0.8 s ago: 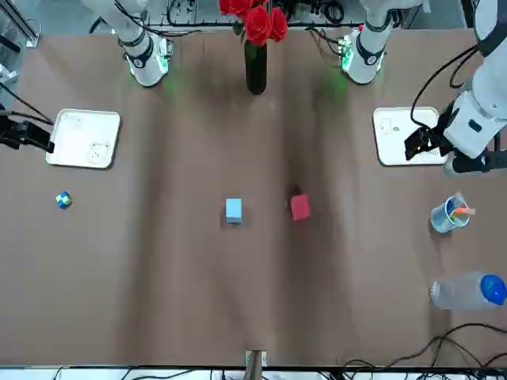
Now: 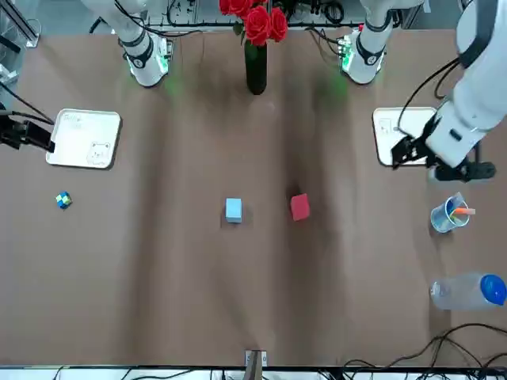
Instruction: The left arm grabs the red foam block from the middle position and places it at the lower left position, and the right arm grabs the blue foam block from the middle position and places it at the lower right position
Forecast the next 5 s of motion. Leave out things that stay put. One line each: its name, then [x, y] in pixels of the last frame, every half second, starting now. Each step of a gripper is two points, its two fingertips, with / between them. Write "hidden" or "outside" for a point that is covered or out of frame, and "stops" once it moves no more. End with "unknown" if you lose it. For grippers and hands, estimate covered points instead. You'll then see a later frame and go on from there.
red foam block: [300, 207] [300, 207] [300, 207] [300, 207] hidden hidden hidden hidden [392, 176] [411, 150] [425, 144]
blue foam block: [234, 210] [234, 210] [234, 210] [234, 210] [234, 210] [234, 210] [234, 210] [233, 211] [229, 215] [205, 227] [153, 226]
left gripper: [54, 150]/[53, 144] [102, 147]/[101, 136] [195, 181]/[196, 173] [227, 198]/[245, 196] [224, 206]/[245, 205] [223, 209]/[244, 209] [224, 210]/[243, 210] [224, 211]/[242, 212] [220, 215]/[238, 216] [196, 226]/[214, 228] [147, 229]/[162, 223]
right gripper: [394, 169]/[394, 157] [342, 191]/[341, 180] [300, 212]/[300, 203] [291, 212]/[306, 207] [289, 210]/[309, 207] [290, 209]/[309, 206] [306, 206]/[323, 203] [345, 195]/[359, 191] [386, 178]/[396, 171] [406, 156]/[408, 147] [422, 152]/[424, 144]

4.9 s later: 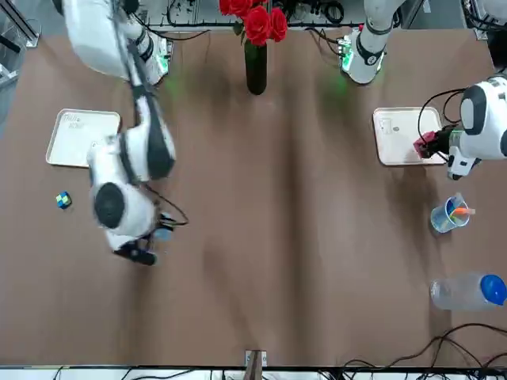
blue foam block: [162, 228] [118, 220] [75, 212] [32, 204] [44, 181] [63, 158] [70, 147] [74, 142] stops
left gripper: [155, 230]/[171, 225] [116, 221]/[126, 216] [76, 212]/[80, 206] [36, 203]/[35, 197] [48, 179]/[47, 174] [66, 156]/[65, 151] [71, 144]/[71, 138] [73, 138]/[75, 132] [49, 143]/[49, 137] [25, 149]/[22, 142] [50, 173]/[48, 162]
right gripper: [422, 151]/[424, 142] [423, 157]/[423, 148] [423, 162]/[423, 154] [424, 168]/[422, 159] [437, 180]/[435, 171] [437, 163]/[435, 153] [426, 141]/[424, 130] [417, 135]/[415, 123] stops

